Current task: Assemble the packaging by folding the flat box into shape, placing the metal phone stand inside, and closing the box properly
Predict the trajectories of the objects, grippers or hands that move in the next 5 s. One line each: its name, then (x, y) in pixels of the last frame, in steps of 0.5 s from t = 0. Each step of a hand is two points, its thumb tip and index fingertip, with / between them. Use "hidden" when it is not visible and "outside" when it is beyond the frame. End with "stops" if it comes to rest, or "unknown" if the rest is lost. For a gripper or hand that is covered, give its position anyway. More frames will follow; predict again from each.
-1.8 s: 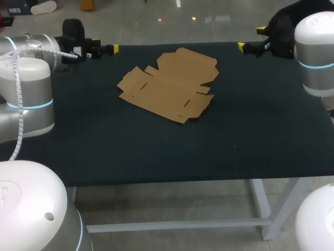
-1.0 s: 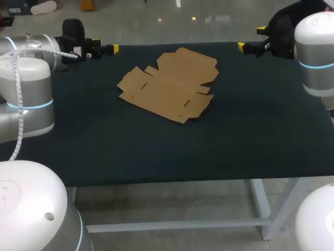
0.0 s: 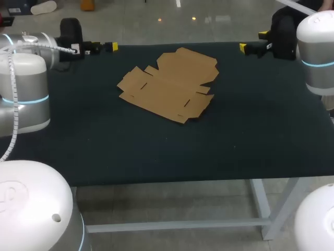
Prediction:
white and blue hockey stick: (305, 9) (311, 9) (315, 8) hidden (311, 65) hidden (331, 11) hidden hidden hidden hidden
human hand: (322, 10)/(318, 14) outside outside outside outside outside (324, 18)/(318, 21) (318, 28)/(313, 31) (319, 30)/(314, 34) (321, 32)/(316, 35) (324, 32)/(319, 35)
robot's left gripper: (105, 46) (102, 50) (102, 52) (102, 51) (102, 59) (100, 67) (99, 69) stops
robot's right gripper: (254, 41) (258, 46) (261, 52) (261, 53) (258, 65) (255, 76) (242, 83) (229, 93) (220, 99) (213, 99) (210, 99)

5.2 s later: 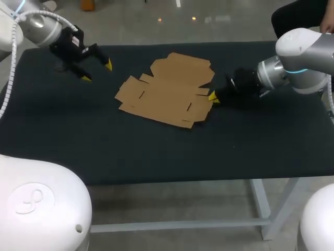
brown flat cardboard box: (168, 92) (170, 101) (171, 101) (171, 102) (170, 102) (170, 103) (169, 104) (171, 110) (172, 114) stops
human hand: (326, 32)/(321, 35) (327, 23)/(321, 25) outside outside outside outside (326, 25)/(321, 26) (327, 24)/(322, 25) (326, 24)/(322, 26) (326, 25)/(321, 27) (325, 21)/(319, 21)
robot's left gripper: (98, 71) (100, 73) (100, 75) (102, 74) (105, 87) (104, 90) stops
robot's right gripper: (213, 100) (218, 104) (226, 100) (223, 94) (220, 102) (215, 109) (214, 113) (218, 118) (221, 117) (224, 116) (218, 119)

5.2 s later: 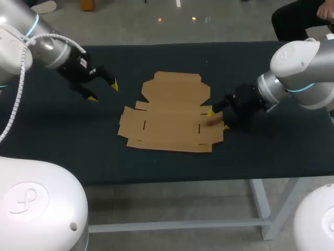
human hand: (325, 17)/(318, 16) outside outside outside outside outside outside (310, 6)/(305, 8) stops
robot's right gripper: (217, 122) (219, 128) (218, 129) (220, 128) (220, 124) (221, 125) (222, 124) (233, 104) (237, 95) (232, 94) (231, 95)

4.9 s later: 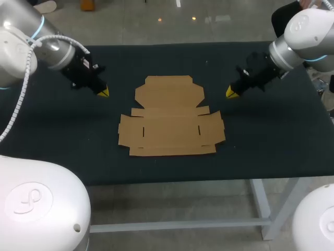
human hand: (311, 7)/(303, 9) outside outside (327, 16)/(320, 16) (326, 21)/(318, 18) (326, 23)/(318, 21) stops
robot's left gripper: (105, 92) (109, 94) (116, 100) (118, 105) (120, 106) (123, 107) (125, 108) (127, 111) (129, 110) (129, 110) (131, 109)
robot's right gripper: (231, 95) (227, 98) (224, 102) (217, 105) (216, 106) (214, 107) (215, 107) (214, 108) (212, 109) (211, 109) (209, 107)

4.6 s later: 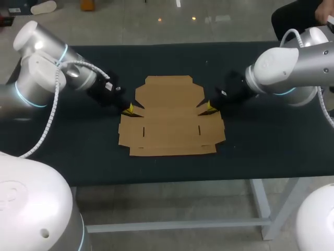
robot's left gripper: (130, 110) (132, 109) (135, 108) (139, 109) (141, 109) (143, 109) (145, 109) (146, 110) (149, 112) (149, 113) (146, 107)
robot's right gripper: (210, 109) (208, 107) (207, 106) (206, 107) (203, 107) (201, 108) (197, 108) (195, 108) (194, 110) (193, 111) (199, 107)

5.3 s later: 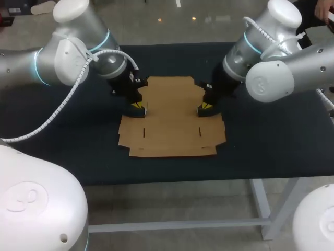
brown flat cardboard box: (172, 119) (172, 119) (172, 119) (164, 116) (157, 112) (151, 110) stops
white and blue hockey stick: (332, 16) (332, 14) (328, 92) (302, 72) (276, 52) (265, 34) (311, 28) hidden hidden hidden hidden
human hand: (327, 22)/(318, 18) (327, 18)/(320, 15) outside outside outside (298, 4)/(294, 6) (313, 19)/(306, 21) (320, 28)/(313, 29) stops
robot's left gripper: (138, 103) (131, 99) (125, 101) (123, 117) (120, 129) (116, 136) (115, 137) (114, 140) (114, 144) (114, 143) (116, 139)
robot's right gripper: (207, 106) (216, 103) (226, 106) (232, 123) (236, 134) (235, 137) (240, 131) (244, 128) (244, 125) stops

